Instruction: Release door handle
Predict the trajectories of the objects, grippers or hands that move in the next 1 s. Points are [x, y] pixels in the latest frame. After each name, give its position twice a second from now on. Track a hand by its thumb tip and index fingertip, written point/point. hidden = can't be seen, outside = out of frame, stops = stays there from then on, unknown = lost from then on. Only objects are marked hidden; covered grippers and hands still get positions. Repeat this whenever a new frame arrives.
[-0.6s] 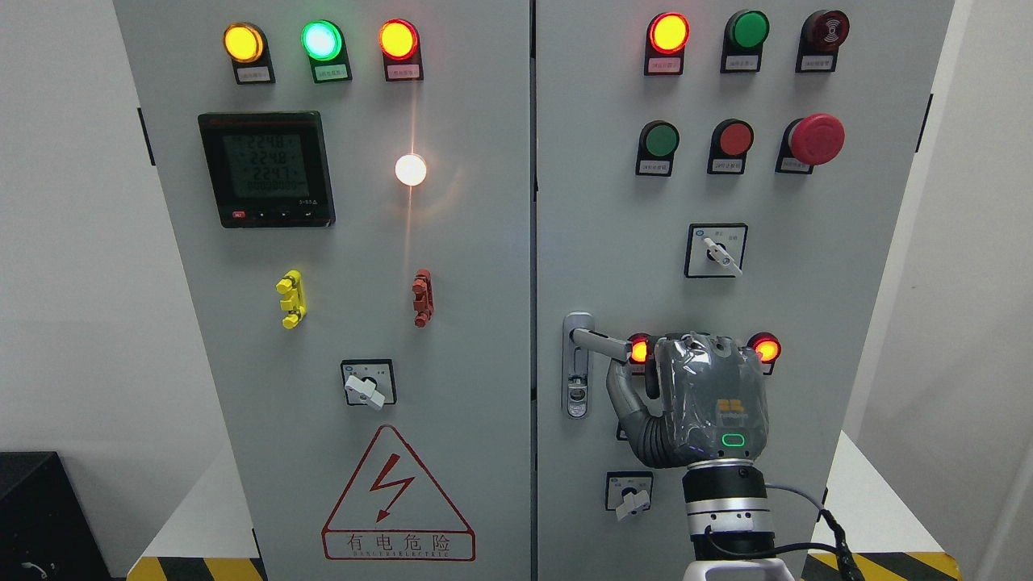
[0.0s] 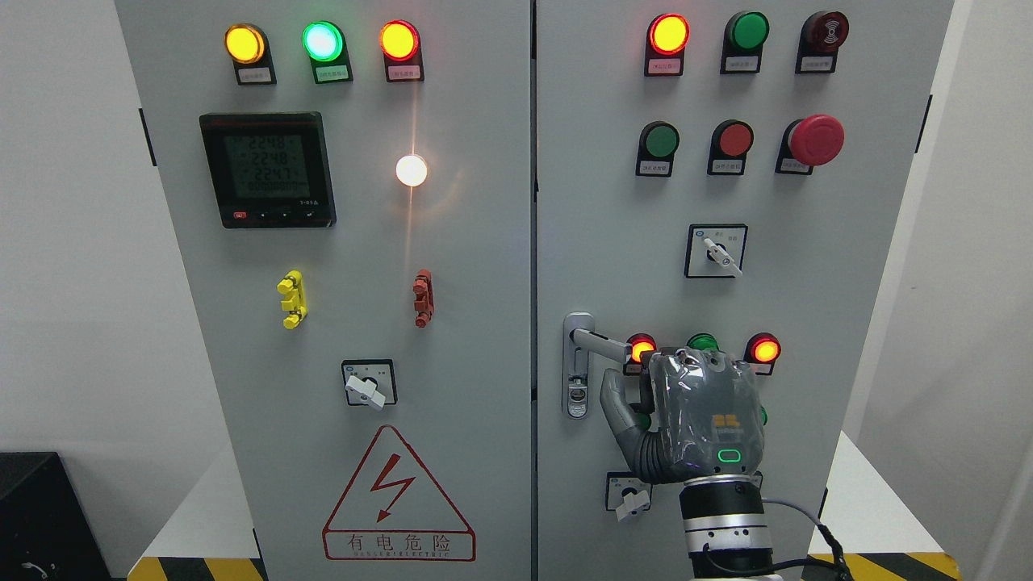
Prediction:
grey five-fingered robot hand: [610, 373]/[646, 358] [605, 394]/[642, 379] [596, 444]/[628, 419]

